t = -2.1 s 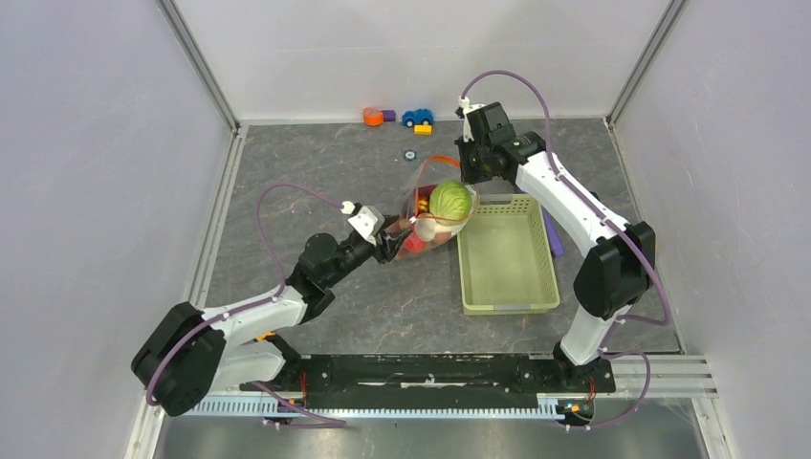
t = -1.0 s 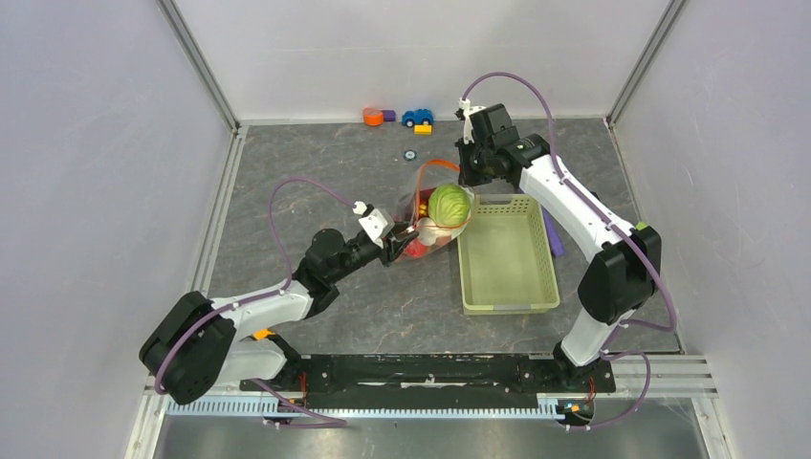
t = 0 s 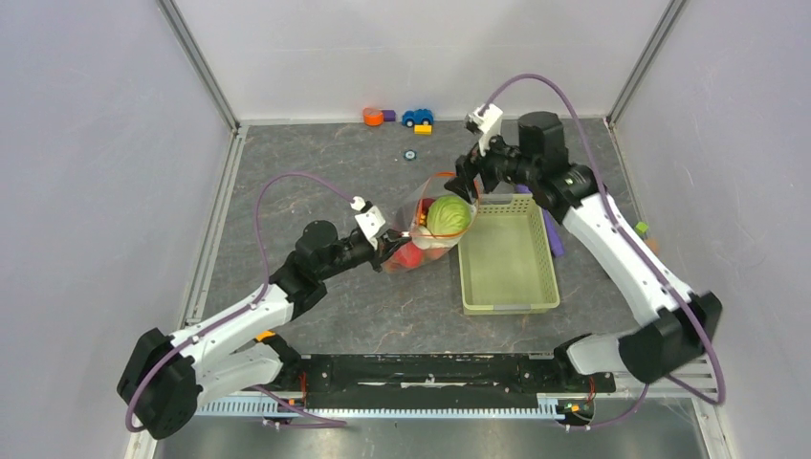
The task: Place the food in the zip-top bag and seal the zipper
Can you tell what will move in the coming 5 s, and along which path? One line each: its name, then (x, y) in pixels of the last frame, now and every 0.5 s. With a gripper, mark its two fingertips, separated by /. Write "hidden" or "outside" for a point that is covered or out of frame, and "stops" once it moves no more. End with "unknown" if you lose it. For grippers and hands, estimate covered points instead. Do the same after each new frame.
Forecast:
clear zip-top bag of toy food: (431, 226) (418, 241) (416, 246) (414, 250) (414, 251) (411, 254) (408, 255) stops
robot's left gripper: (411, 237)/(411, 237) (402, 242)/(402, 242) (399, 246)/(399, 246) (399, 250)/(399, 250) (399, 250)/(399, 250) (390, 253)/(390, 253) (382, 248)/(382, 248) (374, 236)/(374, 236) (371, 233)/(371, 233) stops
robot's right gripper: (446, 184)/(465, 160) (408, 261)/(403, 217) (394, 262)/(388, 234) (391, 258)/(388, 240) (389, 248)/(389, 248) (392, 245)/(392, 245) (394, 243)/(394, 243) (394, 234)/(394, 234) (399, 230)/(399, 230) (413, 224)/(413, 224) (425, 223)/(425, 223)

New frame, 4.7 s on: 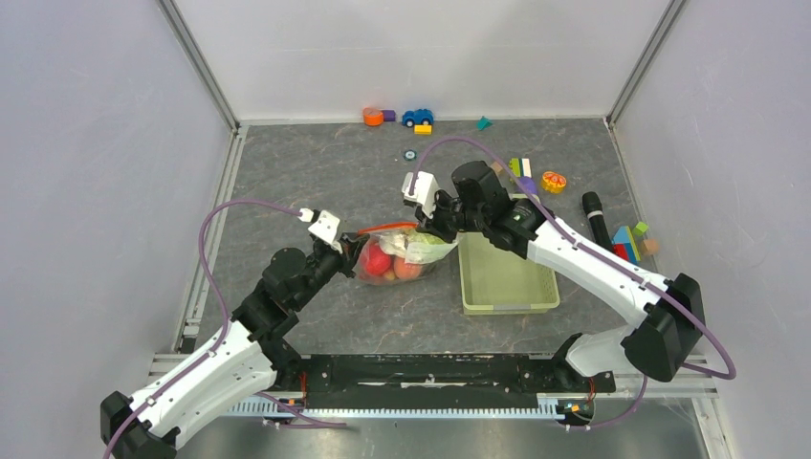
robot's right gripper: (419, 224)/(419, 224) (427, 223)/(427, 223) (434, 221)/(434, 221) (441, 224)/(441, 224) (447, 223)/(447, 223) (452, 222)/(452, 222) (458, 221)/(459, 219) (465, 219)/(466, 218) (471, 218)/(472, 216) stops

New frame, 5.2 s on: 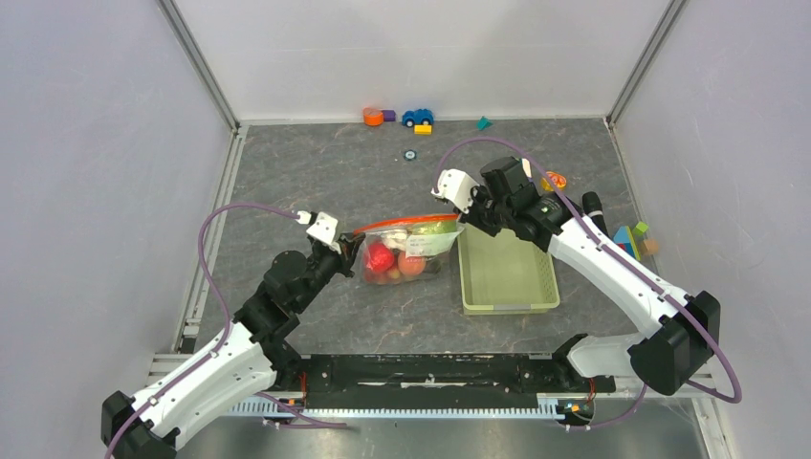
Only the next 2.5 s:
clear zip-top bag of toy food: (405, 249) (405, 251) (393, 239) (388, 231) stops
robot's left gripper: (362, 232)/(362, 232) (343, 224)/(376, 238) (310, 210)/(347, 213) (283, 218)/(320, 208) (278, 216)/(314, 203) (275, 222)/(313, 206)
robot's right gripper: (474, 217)/(475, 215) (467, 225)/(467, 223) (446, 195)/(447, 194) (438, 189)/(466, 168) (526, 165)/(572, 166) (587, 205)/(629, 225)

